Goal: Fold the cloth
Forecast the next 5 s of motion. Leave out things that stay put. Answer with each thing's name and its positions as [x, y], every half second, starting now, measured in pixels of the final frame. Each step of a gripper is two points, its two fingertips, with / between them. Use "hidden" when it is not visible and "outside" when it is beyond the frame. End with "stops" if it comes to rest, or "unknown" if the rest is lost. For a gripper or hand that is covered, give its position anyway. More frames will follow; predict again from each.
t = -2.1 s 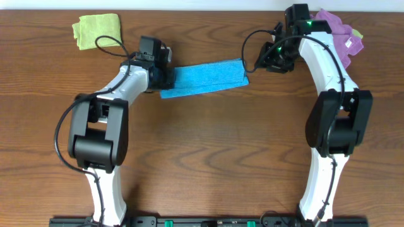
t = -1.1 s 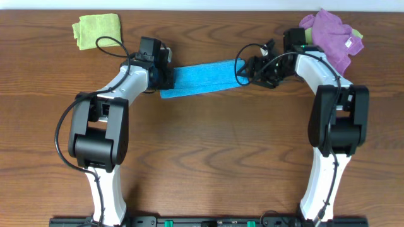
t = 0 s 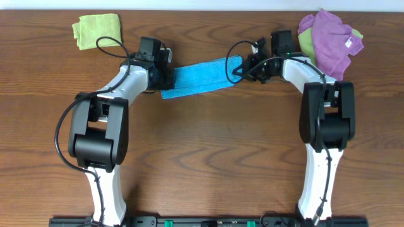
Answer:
blue cloth: [202, 78] [193, 79] [192, 78] [193, 78] [193, 81] [192, 83] [191, 84] [188, 83] [187, 84] [185, 85] [181, 85]
robot's left gripper: [171, 83]/[172, 83] [171, 83]/[172, 83] [168, 83]/[169, 83] [166, 83]/[167, 83] [166, 83]/[167, 83] [167, 83]/[167, 83] [167, 83]/[167, 83] [167, 83]/[167, 83] [166, 84]/[167, 84] [161, 73]/[161, 73] [134, 59]/[135, 59]
robot's right gripper: [234, 71]/[234, 71] [209, 64]/[209, 64] [203, 71]/[203, 71] [219, 62]/[219, 62] [224, 71]/[224, 71] [221, 77]/[221, 77] [220, 75]/[220, 75] [203, 80]/[203, 80] [208, 76]/[208, 76] [202, 78]/[202, 78] [195, 73]/[195, 73]

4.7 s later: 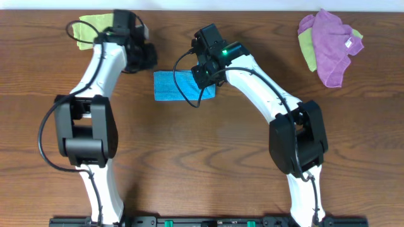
blue cloth: [184, 85] [179, 85] [174, 85] [170, 85] [168, 85] [167, 84] stops
robot's left gripper: [152, 62]/[153, 61] [124, 59]/[125, 59] [124, 60]/[124, 60] [103, 61]/[104, 61] [104, 60]/[104, 60] [104, 60]/[104, 60] [104, 61]/[104, 61] [105, 65]/[106, 64] [158, 67]/[158, 67] [170, 81]/[170, 81] [173, 85]/[174, 85]
robot's right gripper: [202, 78]/[202, 78] [187, 76]/[187, 76] [173, 82]/[173, 82] [164, 81]/[164, 81] [157, 88]/[157, 88] [151, 88]/[151, 88] [141, 92]/[160, 82] [165, 72]/[174, 69] [221, 65]/[221, 65] [299, 49]/[299, 49] [325, 96]/[325, 96]

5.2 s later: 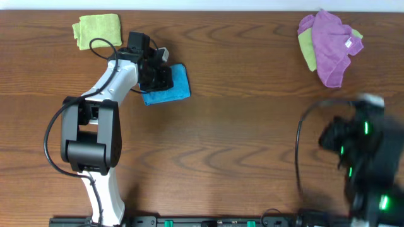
blue cloth: [165, 84] [165, 84] [165, 84] [165, 84] [165, 84] [166, 84] [185, 87] [186, 77] [146, 24] [109, 18] [112, 16]
robot's left gripper: [172, 85]/[173, 85] [169, 81]/[170, 81] [130, 87]/[140, 78] [135, 101]/[146, 95] [135, 91]/[150, 86] [145, 85]/[160, 81] [175, 85]/[176, 85] [175, 70]/[176, 69] [137, 18]/[137, 18] [102, 11]/[102, 11] [105, 12]/[105, 12]
robot's right gripper: [333, 120]/[333, 120] [302, 126]/[328, 142] [303, 125]/[328, 142] [301, 124]/[325, 141] [298, 124]/[321, 140] [296, 123]/[320, 138] [294, 122]/[317, 136] stops

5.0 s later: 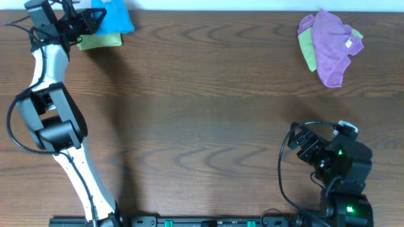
blue cloth: [112, 16] [109, 18] [103, 18] [103, 18] [105, 19] [105, 19] [101, 20] [97, 21] [97, 24] stops
robot's left gripper: [105, 11]/[105, 11] [92, 10]/[92, 10] [92, 13]/[93, 13] [94, 10]/[94, 10] [97, 13]/[97, 13] [101, 19]/[101, 19] [95, 20]/[95, 20] [84, 17]/[85, 17] [72, 26]/[84, 16] [41, 17]/[51, 7] outside
robot's right gripper: [293, 124]/[316, 138] [292, 126]/[315, 141] [293, 126]/[315, 141] [292, 128]/[314, 143] [291, 128]/[313, 144] [289, 129]/[311, 145] [288, 128]/[309, 145] stops

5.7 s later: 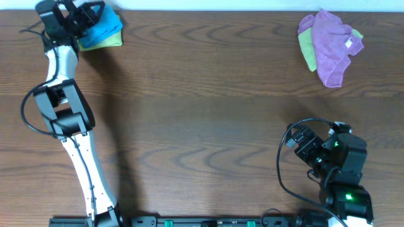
robot's left gripper: [105, 4]/[105, 4] [111, 17]/[111, 17] [109, 5]/[112, 3] outside outside [68, 11]/[95, 6] [95, 18]/[127, 20] outside/[147, 11] [63, 44]/[120, 58] outside/[48, 186] [19, 195]/[76, 201]
robot's right gripper: [289, 125]/[309, 143] [289, 125]/[308, 142] [288, 125]/[308, 142] [290, 122]/[309, 139] [291, 120]/[311, 136] [296, 119]/[317, 137] [305, 119]/[326, 139] stops

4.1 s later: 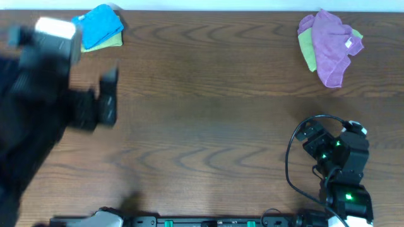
robot's left gripper: [51, 63]/[112, 76] outside/[46, 199] [37, 175]/[90, 182] [77, 128]/[120, 131] [70, 130]/[107, 123] [81, 132]/[114, 124] [85, 133]/[117, 126] stops
robot's right gripper: [306, 119]/[327, 139] [306, 119]/[327, 139] [306, 119]/[327, 139] [306, 119]/[327, 139] [306, 119]/[327, 139] [306, 119]/[327, 139] [306, 119]/[327, 139] [306, 119]/[327, 139] [305, 119]/[327, 139] [322, 133]/[348, 155] [306, 140]/[339, 151]

